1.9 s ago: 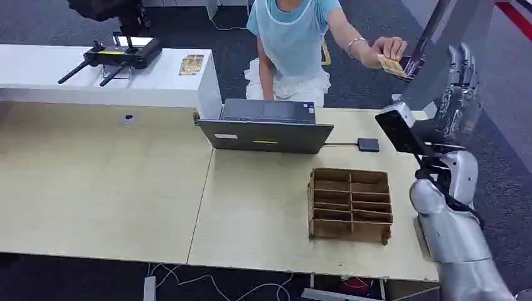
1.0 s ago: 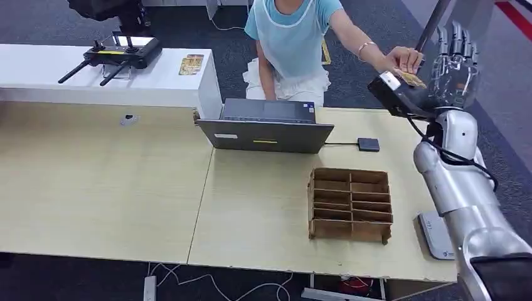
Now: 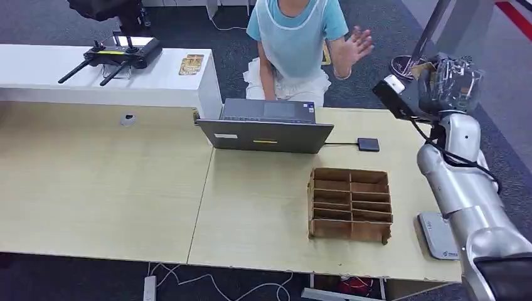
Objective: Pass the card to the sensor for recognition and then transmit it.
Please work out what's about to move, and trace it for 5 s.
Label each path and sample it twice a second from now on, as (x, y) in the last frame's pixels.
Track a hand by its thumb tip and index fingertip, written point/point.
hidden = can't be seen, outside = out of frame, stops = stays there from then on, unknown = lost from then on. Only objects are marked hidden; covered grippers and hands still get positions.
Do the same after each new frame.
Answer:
yellow printed card: (425, 69) (455, 78) (458, 92) (463, 141) (470, 178) (456, 205) (452, 213) (449, 223) (450, 231) (452, 233) (457, 223)
five-fingered robot hand: (424, 73)/(430, 62) (455, 81)/(461, 68) (471, 90)/(481, 83) (478, 138)/(485, 132) (483, 174)/(490, 168) (468, 200)/(476, 195) (464, 209)/(472, 203) (461, 219)/(469, 213) (462, 227)/(469, 221) (464, 229)/(471, 222) (468, 218)/(476, 212)
human hand: (344, 42)/(357, 27) (306, 104)/(307, 111) (302, 102)/(300, 111) outside outside outside outside outside outside outside outside

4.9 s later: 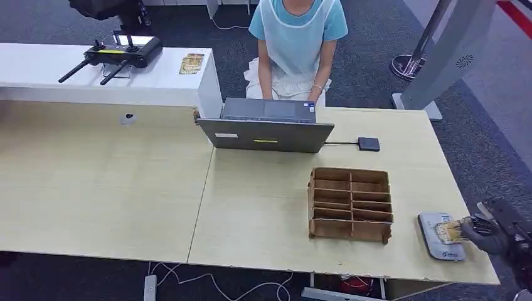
yellow printed card: (453, 232) (472, 187) (438, 119) (404, 51) (389, 42) (379, 49) (369, 55) hidden hidden hidden hidden
five-fingered robot hand: (464, 227)/(471, 221) (485, 183)/(494, 176) (447, 120)/(451, 110) (408, 57)/(409, 44) (394, 50)/(393, 25) (386, 56)/(384, 17) (378, 63)/(375, 10) (384, 100)/(397, 51) (390, 136)/(420, 92) (396, 186)/(437, 141) (402, 239)/(449, 192)
human hand: outside outside outside (316, 76)/(305, 84) (328, 70)/(323, 75) (344, 62)/(345, 63) (359, 55)/(367, 52) outside outside outside outside

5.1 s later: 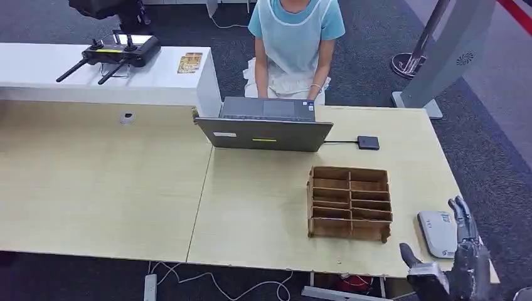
five-fingered robot hand: (403, 245)/(451, 200) (397, 259)/(431, 215) (375, 251)/(396, 205) (374, 249)/(389, 202) (375, 245)/(387, 199) (377, 240)/(388, 194) (378, 240)/(389, 194) (379, 236)/(390, 191) (379, 232)/(388, 191) (378, 231)/(386, 193) (377, 229)/(384, 198)

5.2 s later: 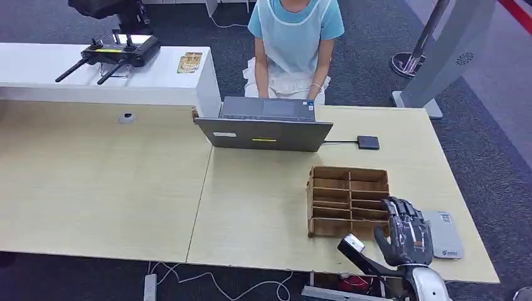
yellow printed card: hidden (375, 221) (372, 219) (368, 215) (372, 197) (384, 161) (385, 104) (369, 47) (362, 38) hidden hidden
five-fingered robot hand: (377, 229)/(383, 200) (380, 226)/(383, 214) (378, 224)/(381, 216) (375, 221)/(377, 214) (380, 204)/(381, 196) (390, 166)/(392, 158) (388, 108)/(391, 99) (377, 49)/(373, 40) (368, 43)/(357, 36) (353, 52)/(346, 41) (349, 56)/(352, 31)
human hand: outside outside outside outside outside outside outside (311, 75)/(306, 84) (328, 58)/(325, 70) (332, 61)/(328, 72) (332, 60)/(330, 70)

